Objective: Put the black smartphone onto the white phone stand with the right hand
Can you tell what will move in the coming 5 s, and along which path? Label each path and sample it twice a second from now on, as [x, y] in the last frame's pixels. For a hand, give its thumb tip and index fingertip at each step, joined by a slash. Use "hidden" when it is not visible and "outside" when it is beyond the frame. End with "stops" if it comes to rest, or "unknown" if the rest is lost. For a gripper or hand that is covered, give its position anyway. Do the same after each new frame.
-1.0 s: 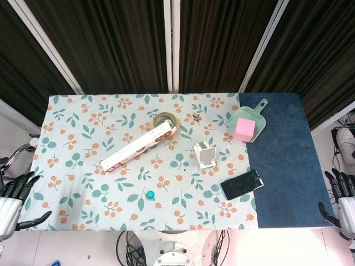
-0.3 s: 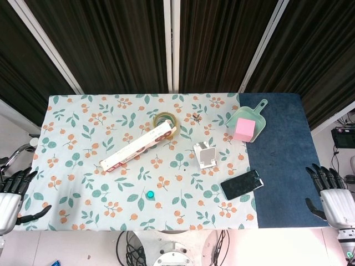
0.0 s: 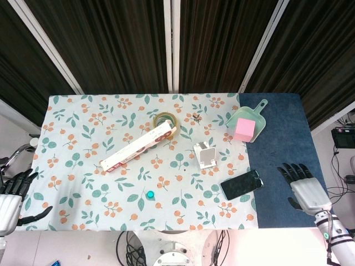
black smartphone: [242, 185] [242, 185] [242, 185] [242, 185] [242, 185] [241, 185] [240, 183] [240, 177] [234, 148] [222, 150] [217, 151]
right robot hand: [289, 198]/[278, 167] [260, 192]/[243, 165] [254, 191]/[240, 165] [251, 193]/[237, 166] [250, 192]/[239, 172] [250, 192]/[240, 173] [250, 189]/[240, 171] [249, 185]/[241, 165] [248, 152]/[236, 135] [226, 162]/[210, 156] [222, 162]/[205, 161]

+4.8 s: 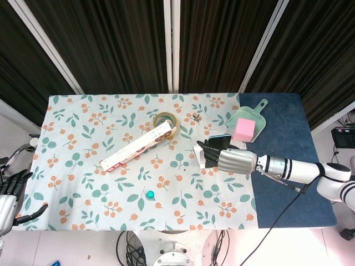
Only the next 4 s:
black smartphone: [218, 151] [215, 151] [213, 150] [211, 150] stops
left robot hand: [48, 204]/[33, 173] [47, 205]/[31, 174] [45, 205]/[29, 174] [43, 205]/[27, 174] stops
right robot hand: [223, 162]/[205, 162] [221, 162]/[204, 161] [219, 160]/[201, 159] [218, 159]/[200, 159] [218, 159]/[199, 159] [217, 158]/[198, 158] [217, 159]/[197, 157] [217, 161]/[190, 157] [220, 158]/[195, 148]

